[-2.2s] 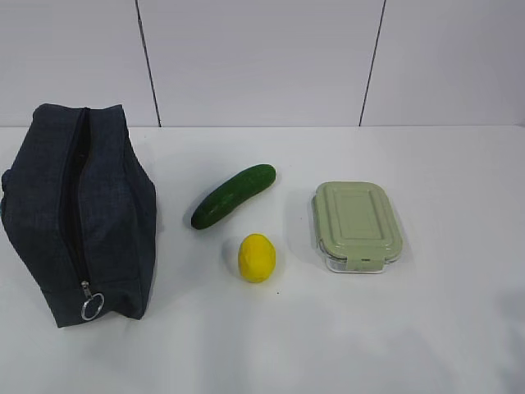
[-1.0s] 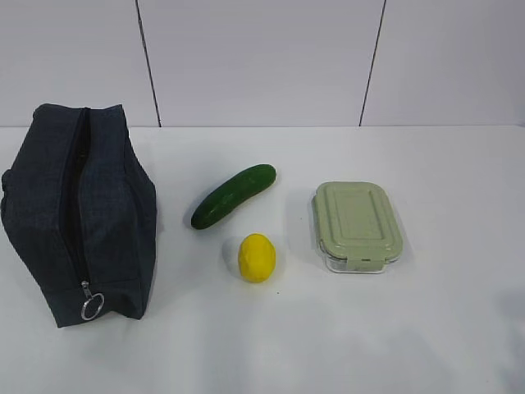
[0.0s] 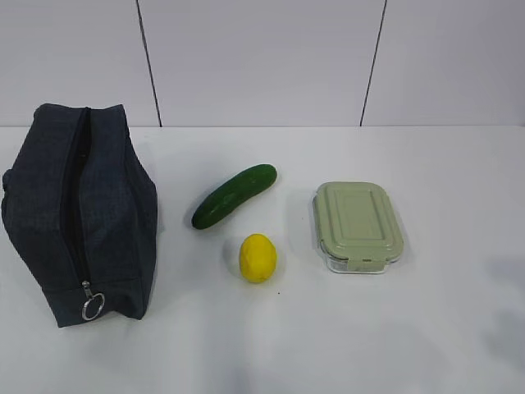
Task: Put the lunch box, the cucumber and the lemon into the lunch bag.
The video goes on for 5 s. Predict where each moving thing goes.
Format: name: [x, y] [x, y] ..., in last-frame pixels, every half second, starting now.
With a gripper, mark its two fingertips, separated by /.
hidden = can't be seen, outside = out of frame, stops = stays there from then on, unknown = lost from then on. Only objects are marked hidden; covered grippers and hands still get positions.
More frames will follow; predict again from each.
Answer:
robot's right gripper: outside outside/[342, 81] outside [498, 173]/[520, 190] [466, 207]/[482, 224] [451, 193]/[465, 209] [427, 193]/[440, 208] [407, 204]/[421, 220] [400, 198]/[413, 217] [387, 200]/[400, 220] [378, 210]/[391, 229]

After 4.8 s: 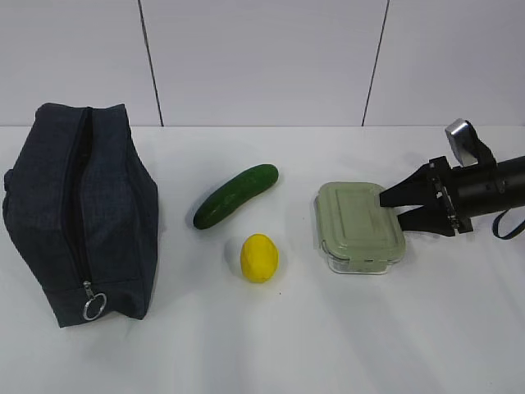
green-lidded glass lunch box: [358, 226] [358, 226] [354, 226] [354, 226] [353, 226] [351, 227] [351, 227] [352, 227] [351, 224] [350, 220] [350, 218]
robot's right gripper: [382, 204]/[395, 223] [371, 213]/[384, 232] [366, 209]/[380, 227] [366, 209]/[380, 227] [367, 211]/[380, 228] [368, 212]/[379, 227] [369, 212]/[379, 226] [369, 212]/[378, 225] [369, 212]/[378, 225] [367, 206]/[377, 220] [367, 204]/[377, 219]

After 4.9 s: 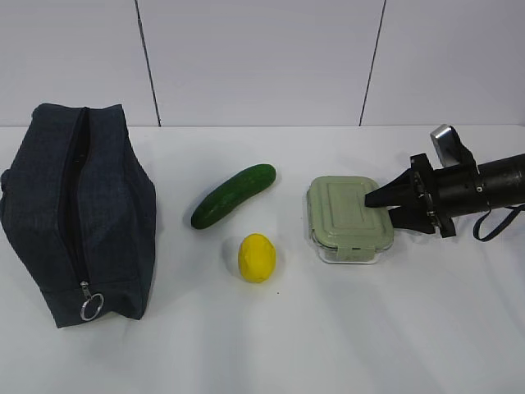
dark blue lunch bag: [80, 215] [80, 215] [80, 215] [80, 215] [80, 215] [80, 215] [80, 215] [81, 214] [86, 213] [100, 215] [124, 216]
green-lidded glass lunch box: [349, 219] [355, 210] [346, 202] [347, 192] [348, 178] [338, 171] [326, 167] [322, 164] [321, 164] [317, 160] [291, 137]
robot's left gripper: outside outside outside outside outside/[7, 124] outside/[12, 128] [3, 158]/[22, 128] [32, 168]/[50, 145] [40, 157]/[40, 157] [66, 162]/[67, 162] [88, 158]/[88, 158]
robot's right gripper: [367, 204]/[376, 219] [372, 194]/[382, 209] [364, 185]/[375, 200] [364, 174]/[375, 189] [367, 156]/[378, 172] [354, 152]/[365, 169] [343, 147]/[353, 164] [341, 146]/[351, 164] [341, 146]/[351, 164] [340, 144]/[351, 162] [308, 125]/[318, 146]

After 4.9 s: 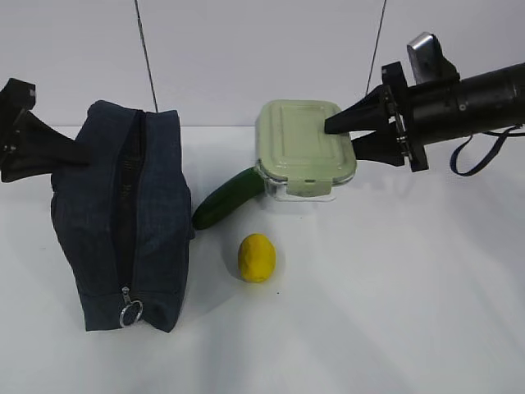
dark blue lunch bag: [124, 216] [124, 216] [124, 216] [123, 217] [123, 218] [130, 218] [135, 219] [136, 219] [133, 221] [130, 222] [126, 223]
green-lidded glass lunch box: [305, 149] [244, 98] [182, 98] [155, 97] [135, 116] [153, 147] [169, 171] [165, 181] [152, 191] [141, 202] [129, 214]
robot's right gripper: [327, 131]/[337, 151] [268, 77]/[279, 102] [214, 71]/[227, 98] [188, 72]/[204, 99] [168, 92]/[183, 119] [179, 123]/[198, 142] [201, 152]/[221, 164] [177, 159]/[198, 170] [159, 146]/[180, 162] [152, 156]/[172, 169] [118, 158]/[144, 174]

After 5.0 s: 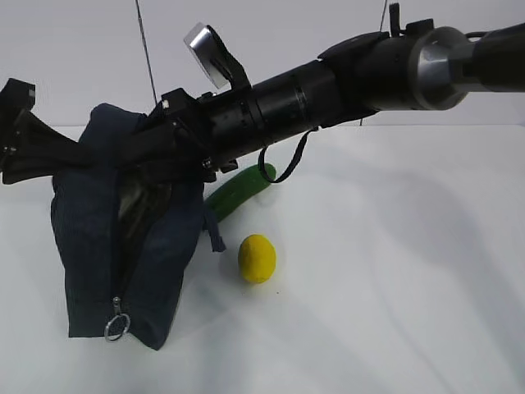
green-lidded glass lunch box: [127, 215] [133, 224] [139, 228] [136, 230] [133, 231] [130, 232] [130, 233] [129, 233] [125, 235] stops
robot's left gripper: [91, 161]/[91, 161] [91, 162]/[91, 162] [88, 164]/[88, 164] [87, 164]/[87, 164] [87, 164]/[87, 164] [85, 169]/[85, 168] [83, 171]/[84, 171] [82, 172]/[82, 172] [79, 177]/[79, 177] [76, 182]/[76, 182] [75, 182]/[75, 182]
robot's right gripper: [117, 156]/[142, 172] [127, 161]/[152, 166] [192, 142]/[212, 149] [221, 143]/[239, 147] [267, 141]/[278, 125] [267, 119]/[265, 88] [259, 141]/[252, 110] [274, 150]/[263, 120] [276, 142]/[267, 112] [259, 167]/[246, 138] [258, 175]/[243, 146]

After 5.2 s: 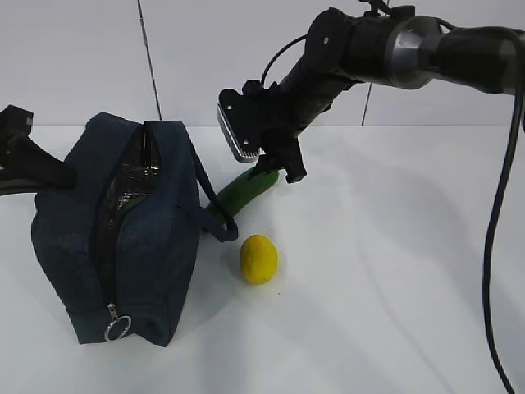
robot's right gripper: [252, 175]/[238, 146] [247, 191]/[232, 163] [247, 196]/[232, 169] [245, 196]/[231, 170] [242, 198]/[228, 168] [248, 207]/[234, 178] [249, 205]/[234, 176] [247, 208]/[232, 179] [245, 201]/[231, 172] [245, 207]/[231, 179] [245, 207]/[231, 179]

